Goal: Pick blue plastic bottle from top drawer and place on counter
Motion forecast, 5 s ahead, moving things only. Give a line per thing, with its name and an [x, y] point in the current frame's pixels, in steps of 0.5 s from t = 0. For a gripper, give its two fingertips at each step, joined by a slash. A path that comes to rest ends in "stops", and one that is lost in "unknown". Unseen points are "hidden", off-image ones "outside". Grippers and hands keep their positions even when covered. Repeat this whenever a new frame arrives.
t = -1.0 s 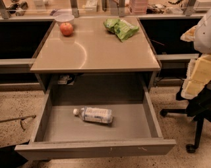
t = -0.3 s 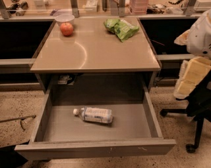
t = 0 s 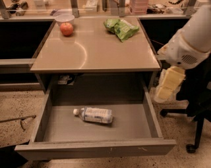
robot gripper with yellow fingers: [159, 100]/[158, 52] [140, 108]/[142, 64] [133, 111]/[134, 70] [120, 117]/[118, 76] [106, 122]/[103, 82] [102, 122]/[100, 84] [97, 122]/[98, 87] [93, 123]/[96, 90] [91, 127]/[95, 95] [91, 129]/[95, 99] [92, 128]/[95, 103]

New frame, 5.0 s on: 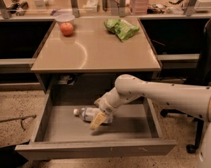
plastic water bottle: [94, 115] [95, 115] [94, 111] [89, 95] [88, 90] [85, 80] [84, 60] [86, 52] [89, 54] stops
robot gripper with yellow fingers: [92, 128]/[95, 103] [91, 123]/[94, 105] [92, 117]/[93, 103] [87, 103]/[89, 87] [85, 98]/[87, 81] [83, 87]/[85, 71] [82, 67]/[84, 51] [83, 60]/[85, 45] [85, 60]/[88, 46] stops

